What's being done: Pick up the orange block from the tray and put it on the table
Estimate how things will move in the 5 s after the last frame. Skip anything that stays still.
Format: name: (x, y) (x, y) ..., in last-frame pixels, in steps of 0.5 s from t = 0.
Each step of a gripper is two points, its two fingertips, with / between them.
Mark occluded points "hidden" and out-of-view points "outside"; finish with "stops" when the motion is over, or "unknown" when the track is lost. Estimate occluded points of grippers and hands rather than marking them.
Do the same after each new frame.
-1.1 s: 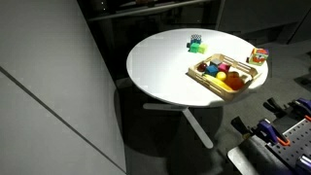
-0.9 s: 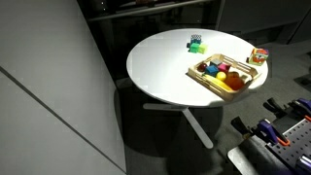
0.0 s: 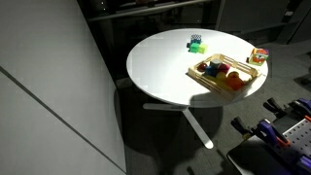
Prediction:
robot gripper: (285, 22)/(291, 19) (270, 41)/(276, 37) (260, 51)/(268, 46) (256, 55)/(264, 50) (251, 60)/(260, 55) (244, 68)/(252, 61) (238, 75)/(245, 68) (235, 81)/(241, 73) (234, 82)/(240, 75) stops

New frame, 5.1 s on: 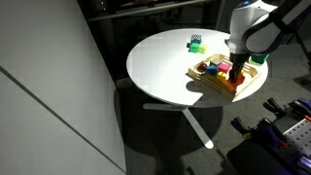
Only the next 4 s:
orange block: (236, 80) (232, 73) (223, 70) (209, 78) (192, 91) (187, 124) (198, 143) (214, 159) (229, 173)
robot gripper: (233, 82)/(238, 75) (229, 75)/(234, 69) (219, 72)/(225, 67) (211, 75)/(218, 69) (206, 81)/(214, 74) (217, 81)/(225, 73) (225, 77)/(234, 69) (233, 72)/(242, 64) (240, 67)/(251, 60)

